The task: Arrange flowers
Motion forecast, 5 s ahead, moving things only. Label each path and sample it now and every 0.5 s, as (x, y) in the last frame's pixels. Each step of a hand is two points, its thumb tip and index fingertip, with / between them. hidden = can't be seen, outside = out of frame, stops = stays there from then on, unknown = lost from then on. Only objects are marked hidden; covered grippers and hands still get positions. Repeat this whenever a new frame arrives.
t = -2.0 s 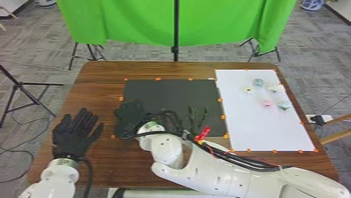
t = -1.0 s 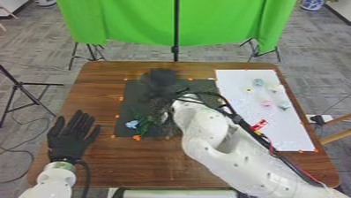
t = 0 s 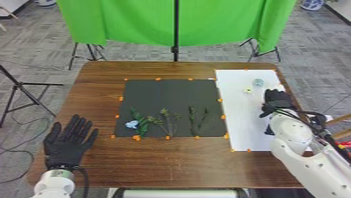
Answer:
pink flower: hidden (236, 92) (172, 83) (135, 91) (138, 98) (139, 102) (138, 105) stops
left robot hand: (97, 130)/(90, 122) (97, 130)/(90, 122) (99, 128)/(93, 120) (102, 125)/(97, 117) (104, 124)/(98, 116) (104, 124)/(98, 115) (104, 123)/(98, 115) (102, 124)/(96, 116) (99, 127)/(92, 118) (95, 129)/(88, 121) (97, 128)/(90, 120)
right robot hand: (261, 116)/(263, 107) (233, 103)/(234, 92) (174, 91)/(170, 79) (139, 96)/(133, 85) (139, 102)/(135, 92) (139, 105)/(135, 96) (139, 108)/(135, 98) (145, 104)/(143, 93) (192, 93)/(188, 83) (274, 93)/(268, 83) (282, 115)/(281, 107)

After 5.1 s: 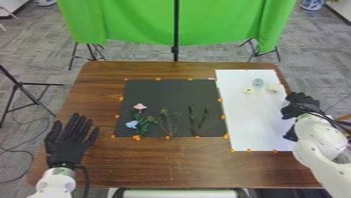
pale blue flower: hidden hidden hidden hidden (194, 97) (146, 105) (149, 112) (152, 114) (153, 115) (153, 113) (152, 112)
left robot hand: (98, 128)/(90, 120) (100, 128)/(93, 120) (100, 129)/(93, 121) stops
right robot hand: (283, 118)/(282, 110) (286, 112)/(287, 105) (260, 109)/(258, 100) (234, 105)/(229, 95) (201, 104)/(193, 93) (151, 110)/(144, 101) (152, 116)/(146, 107) (153, 119)/(148, 110) (155, 117)/(151, 108) (154, 105)/(153, 94) (202, 85)/(202, 78)

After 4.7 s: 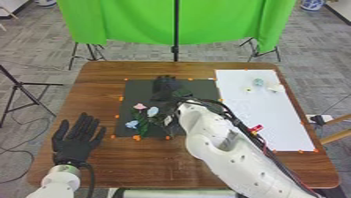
small white flower: (248, 90) hidden (248, 90) (248, 90) hidden (195, 89) (180, 102) (169, 111) (167, 112) (169, 115) (170, 117)
left robot hand: (104, 128)/(98, 120) (101, 129)/(94, 121) (100, 129)/(93, 122) (101, 129)/(94, 122) (101, 129)/(94, 122) (102, 129)/(95, 121) (103, 125)/(96, 117) (103, 124)/(95, 116) (101, 126)/(93, 118) (99, 127)/(91, 119) (98, 127)/(90, 119)
right robot hand: (152, 99)/(154, 87) (235, 76)/(233, 72) (259, 86)/(254, 86) (247, 95)/(244, 90) (242, 97)/(242, 91) (215, 95)/(214, 87) (182, 108)/(179, 97) (170, 116)/(166, 104) (169, 116)/(162, 103) (171, 114)/(164, 100) (183, 102)/(183, 88)

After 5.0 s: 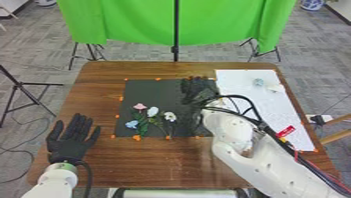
large cream flower: (275, 88) hidden hidden (274, 97) (260, 92) (215, 89) (204, 99) (201, 107) (201, 112) stops
left robot hand: (98, 127)/(90, 119) (97, 128)/(89, 119) (96, 128)/(88, 120) (96, 127)/(88, 120) (94, 127)/(84, 123) (88, 132)/(79, 133) (90, 129)/(80, 128) (85, 129)/(75, 127) (85, 129)/(75, 127) (88, 129)/(78, 127) (91, 128)/(81, 125)
right robot hand: (183, 102)/(183, 88) (264, 80)/(263, 71) (271, 94)/(269, 88) (271, 106)/(271, 98) (259, 108)/(258, 97) (220, 107)/(216, 94) (209, 111)/(206, 102) (207, 114)/(206, 107) (201, 111)/(199, 96) (239, 86)/(231, 77) (252, 88)/(248, 82)

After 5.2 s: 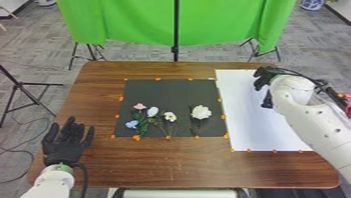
round blue-green flower: hidden hidden (249, 87) (226, 106) (214, 116) (213, 119) (213, 121) (212, 124) stops
left robot hand: (92, 127)/(82, 125) (94, 127)/(84, 125) (95, 127)/(86, 124) (95, 127)/(86, 124) (95, 127)/(86, 124) (94, 127)/(84, 124) (92, 126)/(82, 123) (90, 126)/(82, 121) (78, 116)/(72, 109) (59, 108)/(52, 101) (57, 115)/(51, 108)
right robot hand: (258, 89)/(254, 84) (254, 94)/(251, 86) (251, 100)/(248, 89) (227, 113)/(226, 102) (215, 122)/(214, 110) (214, 125)/(211, 114) (220, 125)/(212, 110) (230, 125)/(212, 102) (246, 67)/(239, 61) (259, 38)/(243, 59) (252, 43)/(236, 69)

